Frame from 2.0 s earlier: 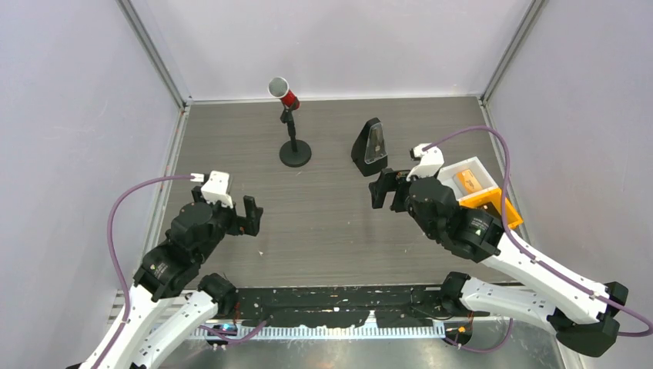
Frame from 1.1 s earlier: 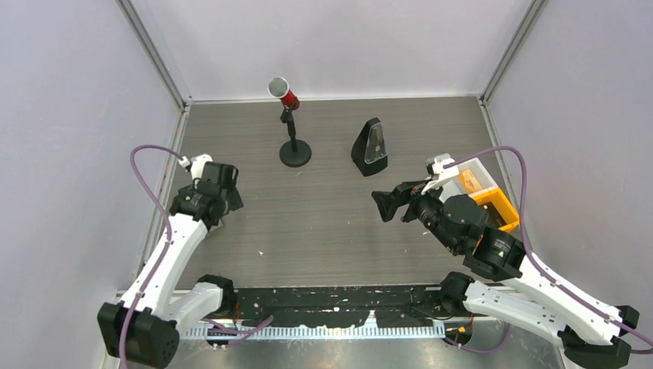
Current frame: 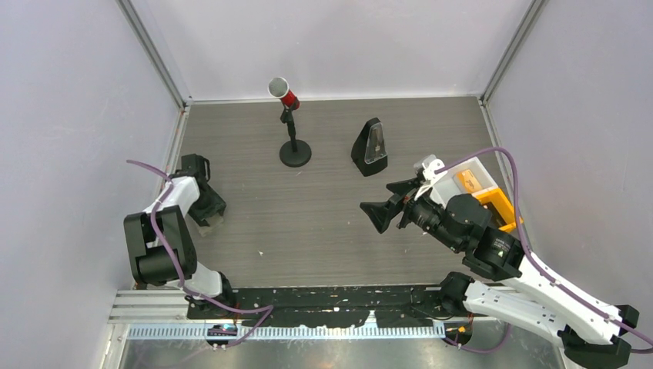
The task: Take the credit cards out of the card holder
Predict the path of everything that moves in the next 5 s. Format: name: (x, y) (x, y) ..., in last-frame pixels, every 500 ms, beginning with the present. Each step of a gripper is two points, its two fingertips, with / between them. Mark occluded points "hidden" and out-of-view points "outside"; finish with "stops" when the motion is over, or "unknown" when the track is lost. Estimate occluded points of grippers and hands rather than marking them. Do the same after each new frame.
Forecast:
grey folding card holder: (210, 220) (211, 219) (211, 219) (211, 218) (235, 223) (259, 229) (283, 234) (298, 237) stops
robot's left gripper: (209, 224)/(220, 214) (219, 220)/(230, 210) (208, 210)/(217, 202) (208, 214)/(216, 207) (215, 210)/(217, 208) (232, 213)/(234, 212) (284, 228)/(285, 227) (282, 225)/(296, 218) (255, 227)/(273, 223) (238, 228)/(259, 224) (237, 227)/(258, 224)
robot's right gripper: (360, 203)/(385, 185) (361, 200)/(387, 183) (365, 200)/(390, 183) (366, 198)/(393, 180) (367, 196)/(394, 179) (373, 194)/(402, 179) (372, 202)/(400, 191) (366, 212)/(390, 207) (327, 223)/(346, 220) (295, 227)/(315, 224) (298, 235)/(315, 232)

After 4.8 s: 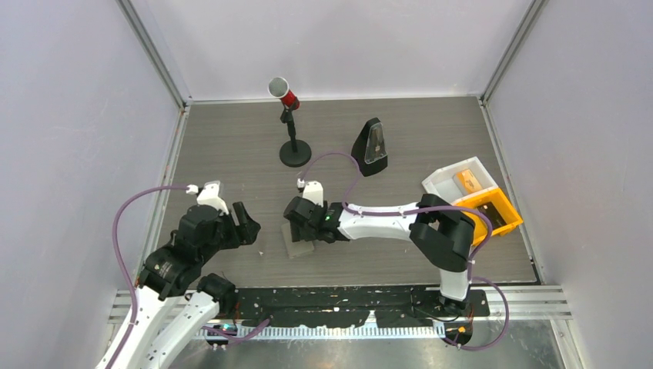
grey folding card holder: (298, 240) (301, 240) (303, 242) (308, 243) (306, 243) (313, 244) (321, 244) stops
robot's left gripper: (237, 227)/(258, 224) (241, 229)/(262, 226) (260, 242)/(278, 237) (274, 246)/(290, 241) (282, 238)/(301, 233) (278, 241)/(296, 236) (282, 241)/(296, 239) (289, 244)/(299, 241) (288, 245)/(299, 242) (289, 247)/(300, 244) (300, 246)/(301, 245)
robot's right gripper: (296, 233)/(315, 230) (302, 235)/(314, 233) (311, 237)/(320, 235) (311, 236)/(317, 234) (314, 234)/(318, 233) (336, 236)/(340, 235) (347, 238)/(351, 238) stops

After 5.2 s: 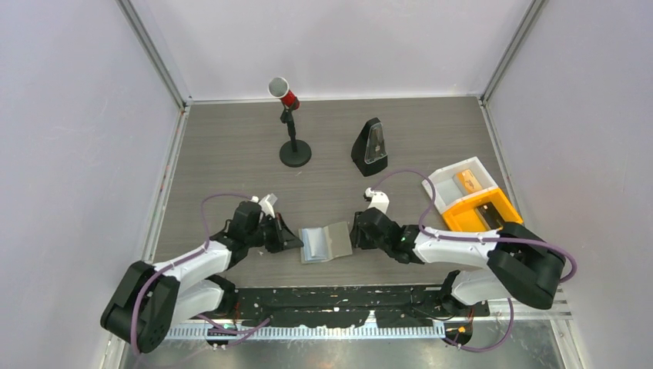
robot's right gripper: (350, 236)/(358, 236) (327, 226)/(344, 224) (318, 240)/(336, 235) (310, 248)/(330, 240) (305, 250)/(327, 242) (312, 250)/(333, 242) (307, 251)/(330, 243) stops

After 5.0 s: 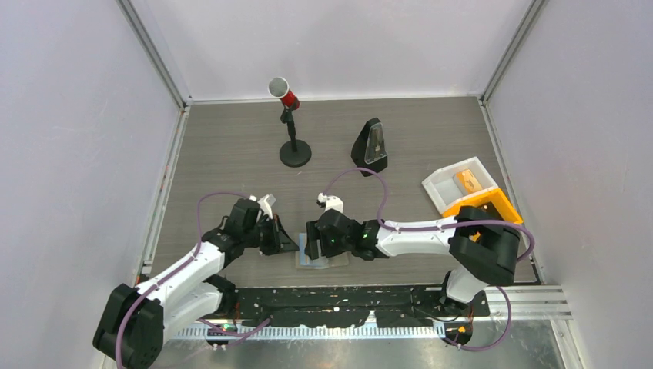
robot's left gripper: (296, 248)/(297, 247) (296, 248)/(297, 248) (293, 249)/(296, 248) (293, 242)/(300, 240) (299, 243)/(304, 241) (271, 237)/(282, 233) (269, 242)/(280, 239) (272, 244)/(282, 241) (279, 244)/(287, 241) (288, 244)/(295, 242) (288, 252)/(297, 248)
robot's right gripper: (307, 250)/(326, 246) (322, 245)/(341, 241) (350, 242)/(368, 238) (328, 239)/(337, 236) (316, 238)/(328, 234) (288, 244)/(312, 236) (296, 252)/(320, 243) (300, 252)/(322, 244) (309, 250)/(322, 246) (318, 247)/(326, 245) (327, 245)/(333, 245)

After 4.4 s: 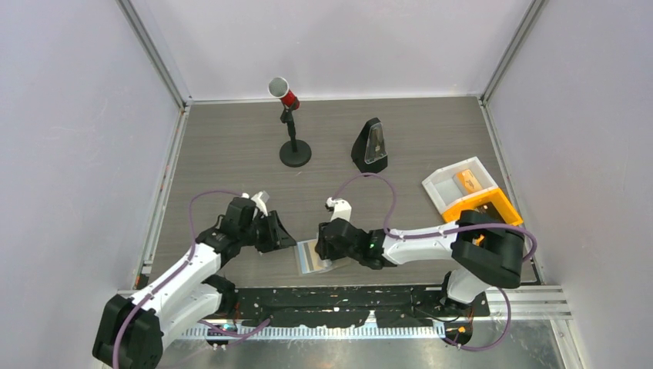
grey folding card holder: (321, 255) (325, 254) (329, 254) stops
robot's left gripper: (287, 244)/(295, 242) (288, 250)/(296, 247) (295, 249)/(304, 245) (303, 245)/(308, 242) (306, 248)/(311, 245) (313, 243)/(314, 243) (313, 244)/(313, 243) (310, 247)/(310, 247) stops
robot's right gripper: (316, 248)/(325, 246) (326, 246)/(332, 245) (331, 245)/(337, 246) (332, 245)/(337, 245) (334, 245)/(339, 246) (334, 245)/(339, 246) (333, 230)/(345, 230) (323, 244)/(337, 242) (317, 252)/(334, 249) stops

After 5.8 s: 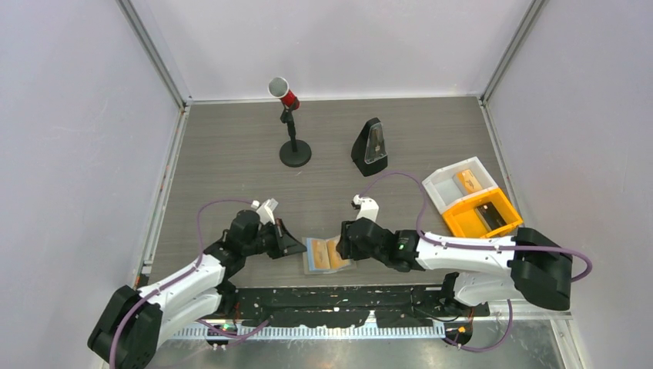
robot's left gripper: (304, 248)/(305, 247) (302, 246)/(303, 246) (294, 242)/(302, 240) (308, 244)/(315, 242) (315, 241)/(322, 240) (322, 242)/(328, 240) (323, 242)/(328, 241) (323, 244)/(328, 242) (322, 245)/(328, 243) (320, 247)/(327, 245) (317, 249)/(325, 246)
robot's right gripper: (338, 247)/(350, 245) (340, 241)/(349, 239) (329, 245)/(336, 243) (335, 250)/(341, 249) stops

